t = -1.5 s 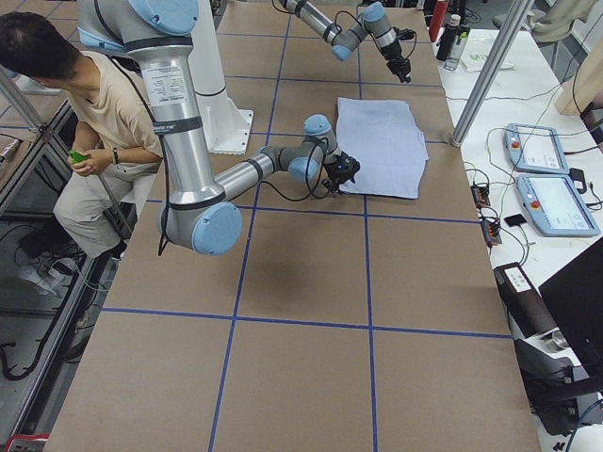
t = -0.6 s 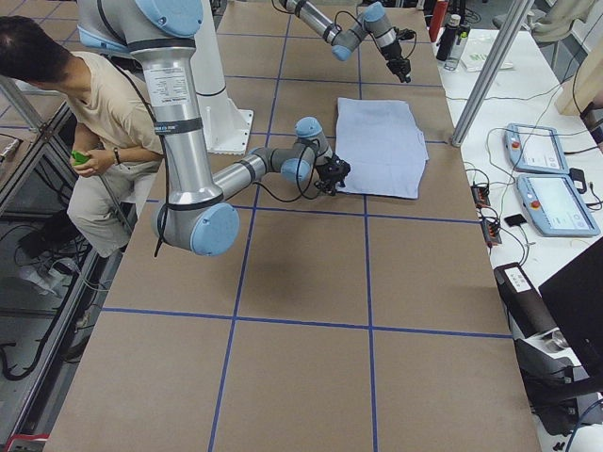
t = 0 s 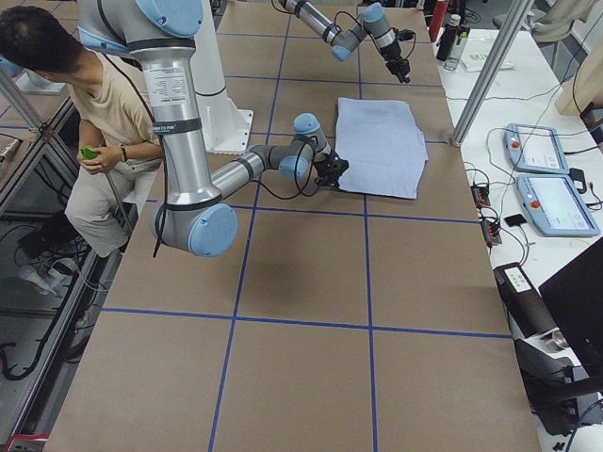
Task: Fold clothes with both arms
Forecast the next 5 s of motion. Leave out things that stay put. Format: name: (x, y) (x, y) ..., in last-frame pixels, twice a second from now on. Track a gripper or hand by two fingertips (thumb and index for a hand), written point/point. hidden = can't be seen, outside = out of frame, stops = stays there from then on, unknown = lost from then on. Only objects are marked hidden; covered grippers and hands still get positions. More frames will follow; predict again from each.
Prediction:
light blue shirt: (379, 149) (352, 153) (326, 158) (312, 161) (311, 161) (311, 161) (311, 161) (311, 161) (311, 161) (313, 159) (325, 152)
hand on the left: (81, 152)/(83, 161) (80, 154)/(82, 163) (80, 156)/(81, 166) (79, 158)/(81, 167) (59, 127)/(56, 136) (30, 77)/(18, 87) (48, 92)/(38, 100) (67, 107)/(58, 113) (83, 113)/(75, 115) (96, 90)/(86, 85) (90, 99)/(80, 95)
robot's left gripper: (403, 83)/(408, 83) (403, 83)/(408, 83) (400, 82)/(405, 82) (390, 77)/(394, 77) (367, 76)/(372, 77) (339, 91)/(346, 92) (326, 101)/(333, 102) (323, 106)/(331, 107) (323, 110)/(329, 111) (333, 107)/(333, 107) (369, 93)/(369, 93)
robot's right gripper: (337, 187)/(337, 187) (307, 178)/(307, 178) (259, 164)/(259, 164) (237, 153)/(234, 156) (269, 139)/(253, 153) (324, 146)/(306, 164) (343, 151)/(327, 170) stops

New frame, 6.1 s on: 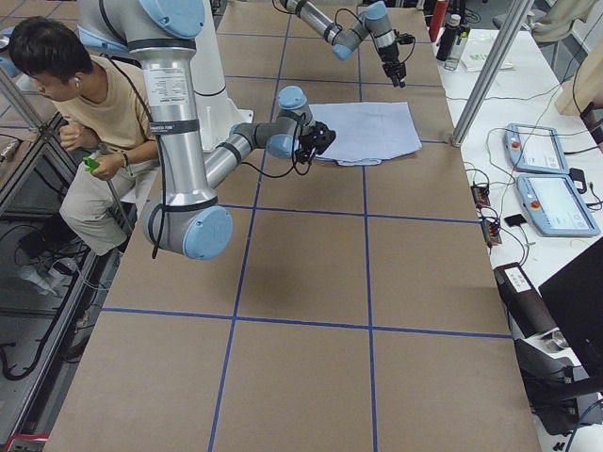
hand on the left: (69, 126)/(61, 131) (63, 157)/(57, 164) (59, 186)/(55, 194) (73, 178)/(74, 187) (84, 158)/(86, 167) (87, 148)/(90, 156) stops
hand on the right: (90, 159)/(85, 169) (80, 170)/(75, 181) (71, 179)/(67, 193) (83, 172)/(77, 186) (94, 154)/(85, 167) (98, 146)/(88, 157) stops
robot's left gripper: (398, 87)/(404, 88) (383, 80)/(390, 81) (383, 80)/(389, 80) (383, 80)/(389, 80) (383, 80)/(389, 80) (382, 80)/(389, 80) (383, 80)/(389, 80) (383, 80)/(389, 80) (381, 80)/(388, 80) (351, 87)/(359, 86) (317, 98)/(325, 97)
robot's right gripper: (326, 145)/(311, 163) (304, 143)/(287, 156) (296, 142)/(279, 154) (304, 141)/(286, 152) (306, 142)/(289, 153) (306, 144)/(289, 154) (304, 145)/(287, 155) (298, 150)/(293, 153) (296, 148)/(295, 148) (293, 145)/(293, 145) (290, 144)/(289, 145)

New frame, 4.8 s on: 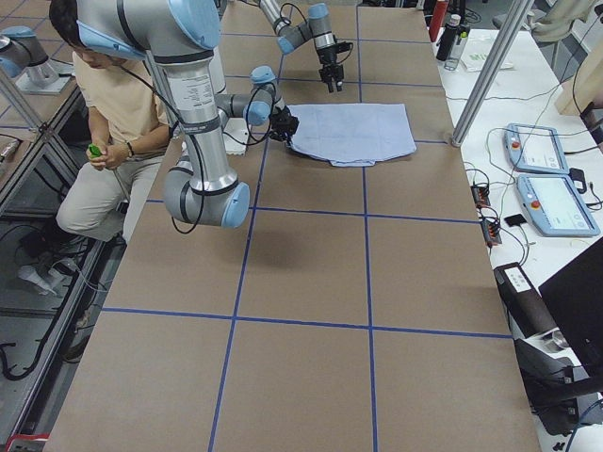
light blue shirt: (350, 134) (349, 134) (349, 134) (349, 134) (349, 134) (350, 133) (353, 132) (358, 131) (365, 131) (370, 130) (374, 131)
hand on the left: (89, 150)/(93, 158) (89, 149)/(93, 158) (89, 149)/(93, 157) (91, 147)/(95, 156) (97, 144)/(100, 152) (104, 130)/(106, 136) (114, 92)/(115, 90) (119, 67)/(118, 60) (113, 65)/(109, 58) (111, 64)/(108, 57) (114, 65)/(114, 58)
hand on the right: (100, 147)/(90, 159) (99, 147)/(90, 158) (98, 146)/(89, 158) (101, 144)/(91, 156) (106, 141)/(97, 153) (111, 140)/(102, 151) (112, 143)/(105, 153) stops
robot's left gripper: (327, 95)/(334, 94) (302, 102)/(309, 102) (288, 104)/(296, 104) (283, 106)/(289, 106) (283, 107)/(288, 107) (285, 104)/(285, 104) (285, 90)/(285, 90) (323, 77)/(323, 77) (351, 75)/(351, 75) (372, 80)/(372, 80) (383, 85)/(383, 85)
robot's right gripper: (291, 144)/(290, 145) (290, 144)/(289, 144) (290, 143)/(289, 143) (290, 142)/(289, 142) (289, 142)/(289, 143) (289, 142)/(289, 143) (294, 130)/(294, 131) (326, 122)/(325, 123) (360, 121)/(359, 121) (383, 119)/(382, 119) (390, 124)/(390, 124)

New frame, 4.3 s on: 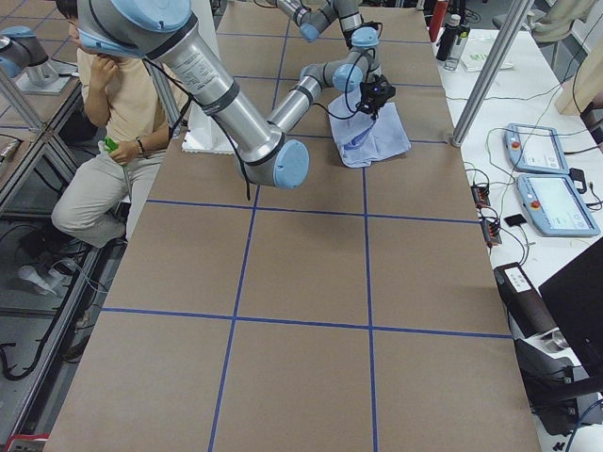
hand on the left: (110, 64)/(105, 56) (113, 65)/(111, 58) (116, 65)/(117, 58) (117, 66)/(120, 58) (119, 66)/(122, 58) (118, 67)/(121, 59) (109, 68)/(108, 59) (109, 69)/(108, 60) (114, 71)/(115, 62) (120, 72)/(123, 64) outside
robot's left gripper: (363, 77)/(363, 77) (381, 83)/(381, 83) (385, 87)/(386, 87) (398, 80)/(402, 79) (396, 70)/(403, 70) (389, 55)/(391, 57) (389, 31)/(387, 36) (388, 7)/(384, 13) outside/(372, 0) outside outside
robot's right gripper: (374, 119)/(374, 119) (389, 122)/(389, 122) (393, 126)/(391, 127) (409, 122)/(397, 129) (421, 123)/(402, 136) (420, 158)/(405, 174) (419, 200)/(412, 223) (400, 242)/(399, 271) (366, 261)/(367, 293) (360, 259)/(361, 290) (357, 258)/(358, 289)

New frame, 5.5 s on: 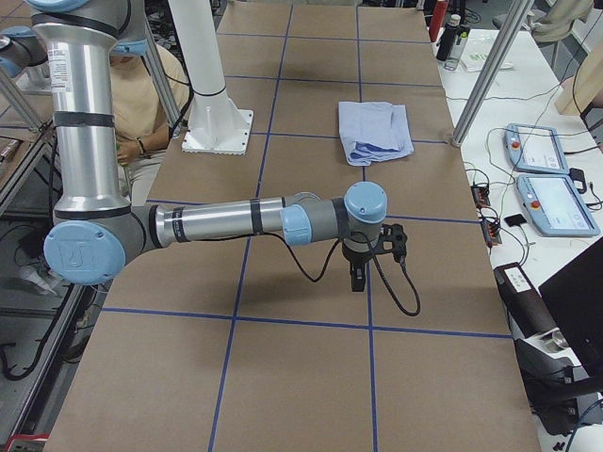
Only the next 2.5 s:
hand on the left: outside outside (110, 132)/(115, 138) (112, 126)/(117, 130) (114, 120)/(120, 120) (116, 115)/(122, 113)
robot's right gripper: (353, 256)/(355, 286) (348, 257)/(348, 288) (341, 268)/(341, 298) (339, 267)/(341, 297) stops

